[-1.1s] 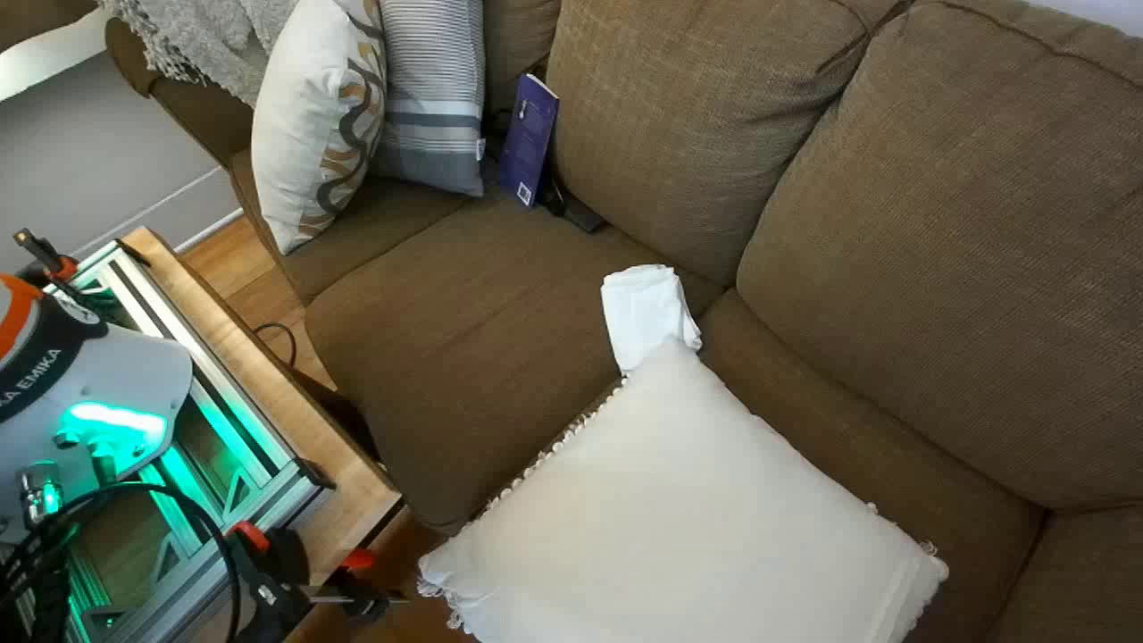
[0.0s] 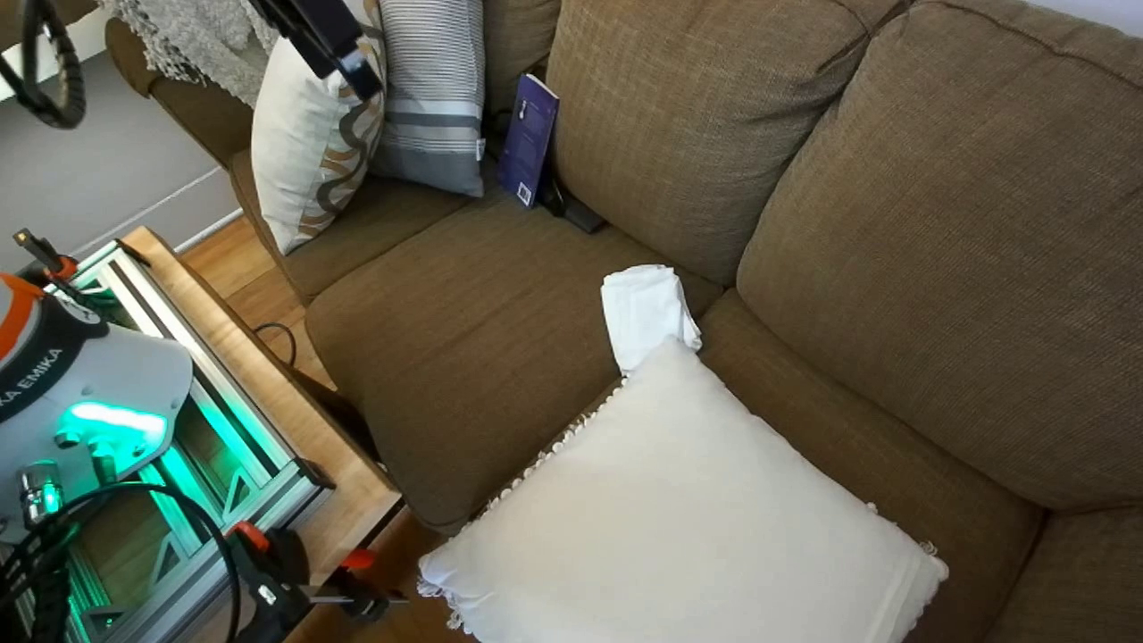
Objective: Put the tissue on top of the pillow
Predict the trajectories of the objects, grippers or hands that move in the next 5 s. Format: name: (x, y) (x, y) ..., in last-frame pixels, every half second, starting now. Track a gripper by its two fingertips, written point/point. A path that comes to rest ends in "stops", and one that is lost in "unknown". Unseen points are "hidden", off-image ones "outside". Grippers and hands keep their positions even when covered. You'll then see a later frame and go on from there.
gripper: (374, 92)/(333, 73) (467, 191)/(419, 180) (499, 204)/(451, 196) (532, 191)/(486, 194) (573, 229)/(531, 233) (582, 244)/(541, 245) (607, 280)/(580, 269) (607, 285)/(586, 274) (626, 293)/(610, 290) (628, 304)/(614, 304) (623, 314)/(619, 313)

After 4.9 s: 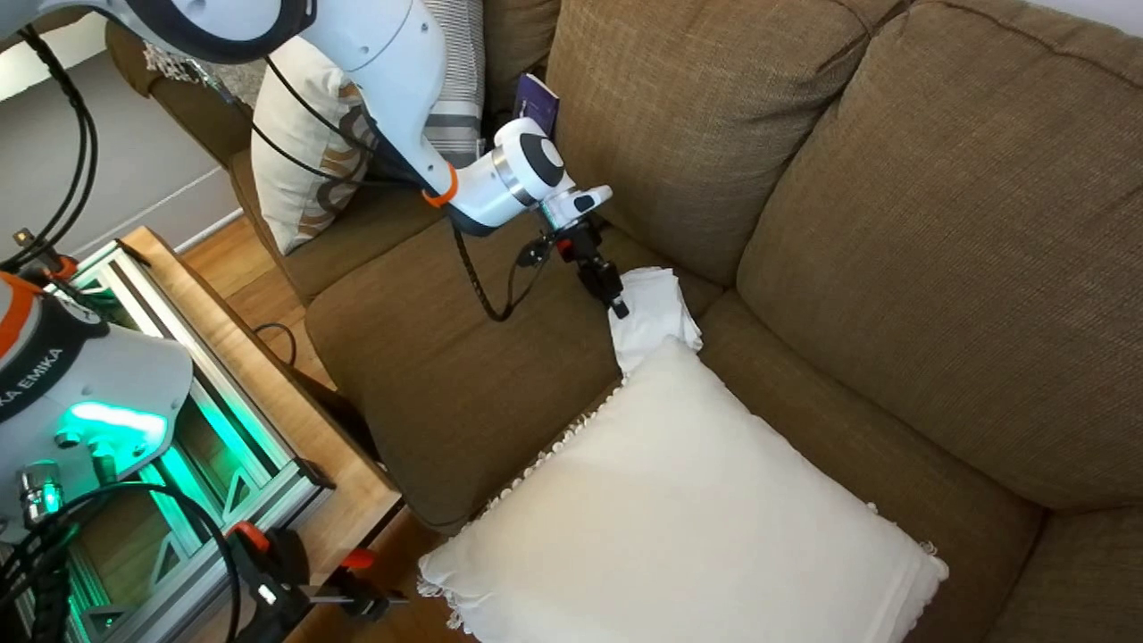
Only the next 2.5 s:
white folded tissue: (652, 321) (647, 313) (645, 279) (652, 293) (632, 421) (645, 616)
gripper: (625, 313)/(619, 313) (618, 305)/(615, 305) (619, 256)/(616, 256) (624, 270)/(625, 268) (586, 379)/(594, 376) (547, 639)/(563, 633)

